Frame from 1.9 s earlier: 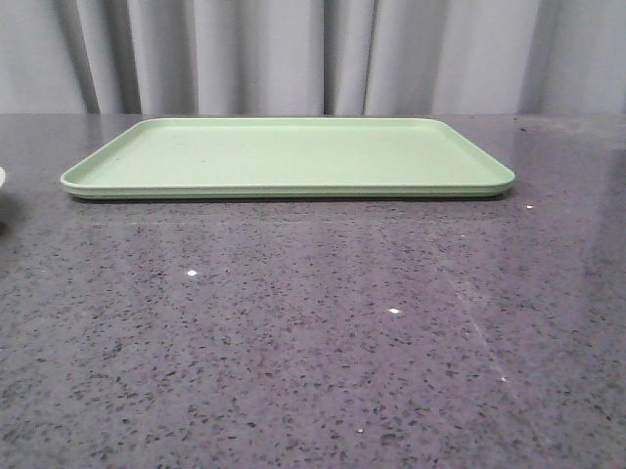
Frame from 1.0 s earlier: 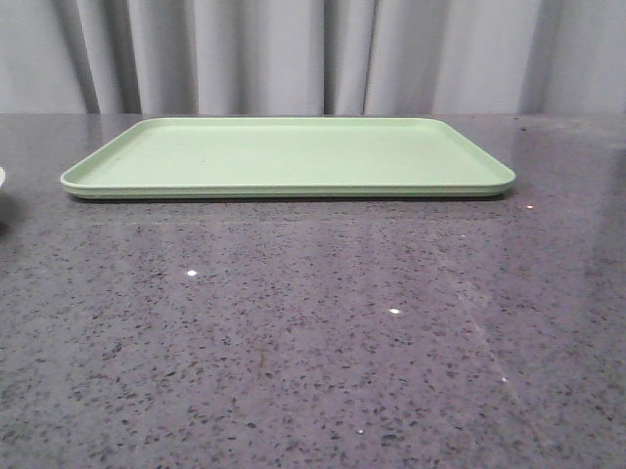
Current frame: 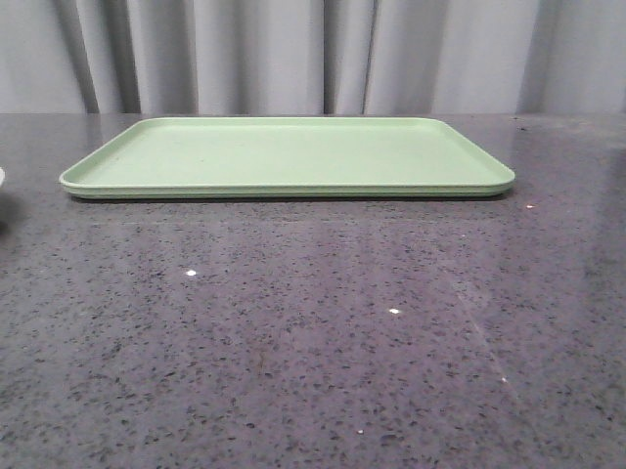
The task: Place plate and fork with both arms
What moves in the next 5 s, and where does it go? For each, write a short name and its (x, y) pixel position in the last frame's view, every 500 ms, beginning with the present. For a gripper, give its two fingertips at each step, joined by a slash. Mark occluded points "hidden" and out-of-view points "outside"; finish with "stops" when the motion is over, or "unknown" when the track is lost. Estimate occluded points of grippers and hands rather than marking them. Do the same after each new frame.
pale pink plate: (1, 177) (1, 177) (1, 177) (1, 177) (1, 177) (1, 177) (1, 177) hidden hidden (10, 169) (39, 104)

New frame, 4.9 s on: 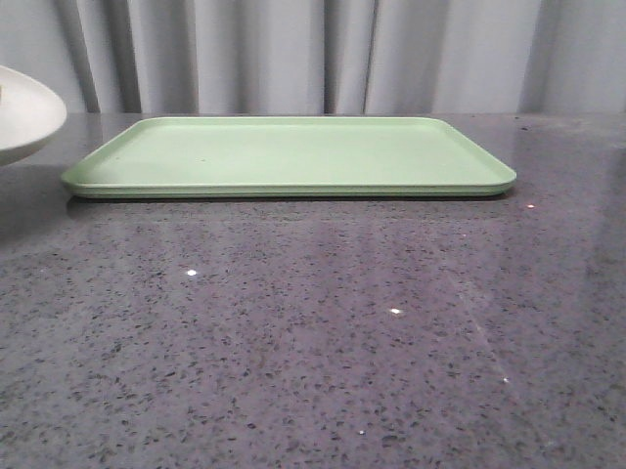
pale pink plate: (20, 113) (115, 65) (197, 74) (275, 97) (283, 122) (280, 136) (282, 143) stops
yellow plastic fork: hidden (180, 59) (236, 76) (305, 97) (311, 123) (307, 136) (308, 140) stops
light blue spoon: hidden (134, 53) (193, 71) (266, 94) (274, 119) (271, 132) (272, 138) stops
robot's left gripper: outside outside (163, 38)/(165, 37) (196, 82)/(199, 81) (191, 107)/(193, 105) (189, 122)/(192, 121) (178, 127)/(204, 115) (141, 67)/(169, 56) (39, 46)/(73, 36) outside outside

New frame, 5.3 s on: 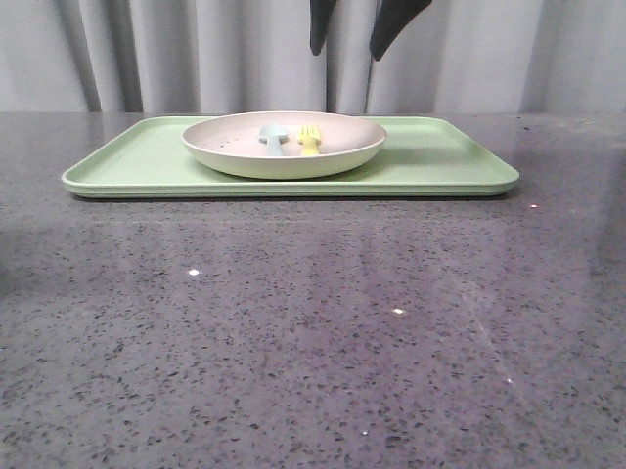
yellow plastic fork: (309, 143) (309, 143) (309, 143) (314, 140) (313, 102) (345, 39) (392, 42) (422, 84) (437, 123) (449, 154) (449, 154)
robot's right gripper: (324, 42)/(372, 49) (302, 107)/(349, 115) (297, 144)/(343, 151) (311, 148)/(329, 150) (310, 122)/(318, 124) (327, 42)/(336, 43) (396, 22)/(405, 24) (421, 102)/(430, 103) (433, 114)/(442, 114) (416, 114)/(462, 114) (414, 105)/(461, 106)

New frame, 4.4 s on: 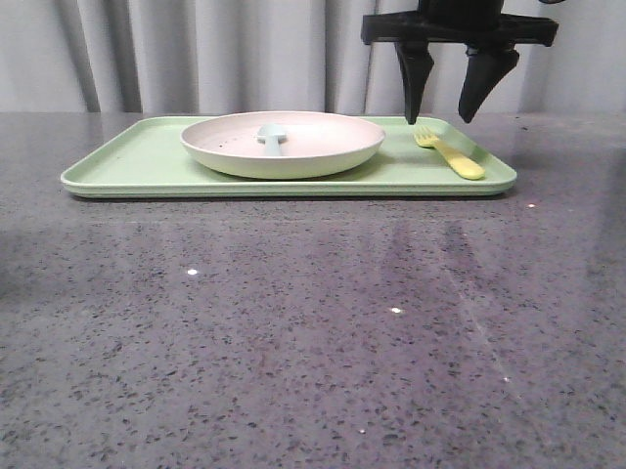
robot's right gripper: (416, 114)/(461, 115) (414, 112)/(460, 113) (444, 39)/(487, 42) (569, 4)/(569, 4) outside outside stops

